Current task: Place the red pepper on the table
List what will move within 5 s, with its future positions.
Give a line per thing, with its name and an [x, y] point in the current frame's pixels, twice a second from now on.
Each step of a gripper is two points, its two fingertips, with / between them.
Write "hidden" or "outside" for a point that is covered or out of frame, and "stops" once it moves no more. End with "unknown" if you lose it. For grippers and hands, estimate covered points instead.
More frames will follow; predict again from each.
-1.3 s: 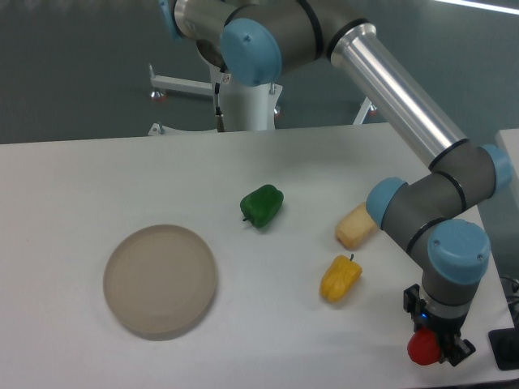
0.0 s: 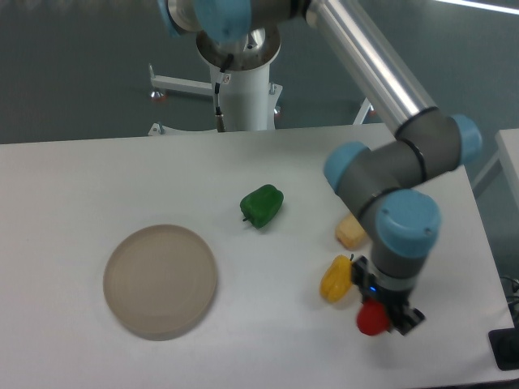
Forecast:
red pepper: [374, 315] [326, 308] [277, 301] [276, 304] [274, 307] stops
gripper: [390, 325]/[373, 308] [312, 297]/[295, 282] [290, 302]/[271, 291] [286, 305]/[267, 296] [286, 307]/[267, 299] [285, 308]/[266, 300] [285, 309]/[266, 301] [285, 309]/[266, 301] [286, 308]/[265, 299] [288, 309]/[263, 299] [293, 310]/[259, 296]

